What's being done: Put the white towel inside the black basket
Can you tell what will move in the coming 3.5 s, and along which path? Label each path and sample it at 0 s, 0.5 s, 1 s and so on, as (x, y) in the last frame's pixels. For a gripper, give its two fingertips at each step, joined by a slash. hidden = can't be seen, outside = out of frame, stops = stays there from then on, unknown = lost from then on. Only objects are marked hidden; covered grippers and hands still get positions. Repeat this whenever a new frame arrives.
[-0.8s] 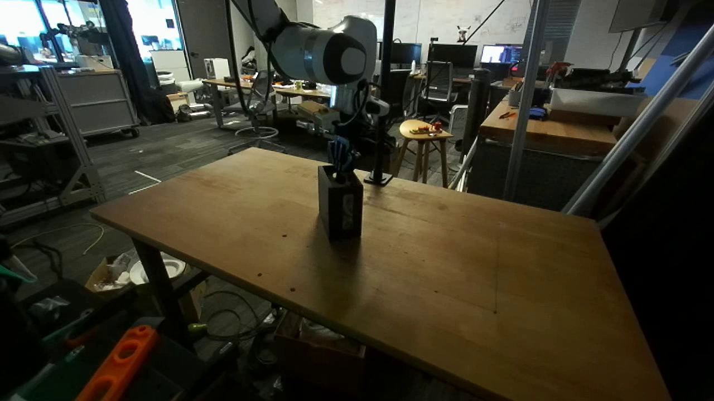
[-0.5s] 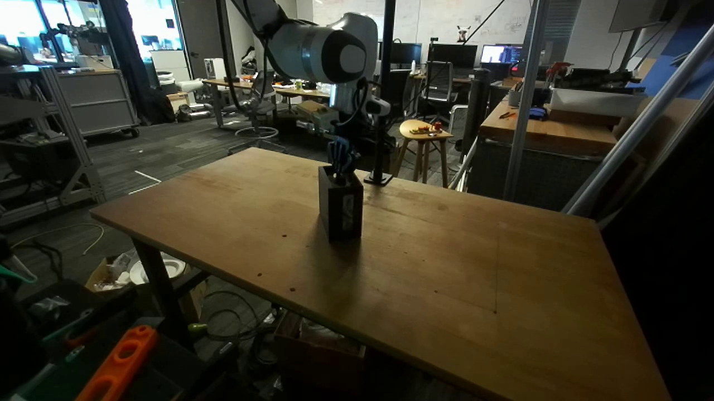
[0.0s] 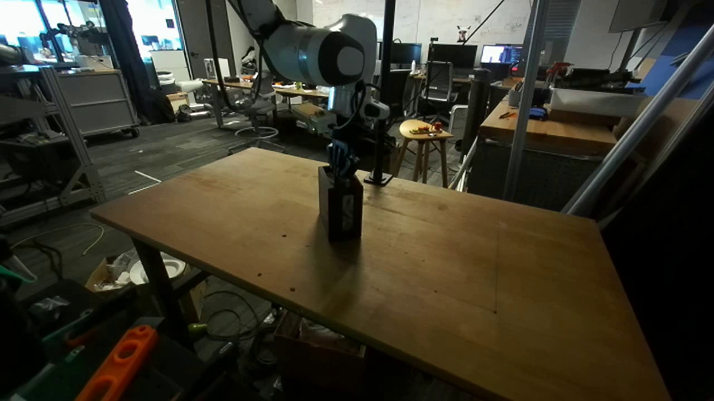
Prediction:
gripper: (339, 192)/(339, 192) (338, 200)/(338, 200) (339, 211)/(339, 211) (341, 217)/(341, 217) (341, 218)/(341, 218) (343, 212)/(343, 212) (343, 169)/(343, 169) (347, 125)/(347, 125)

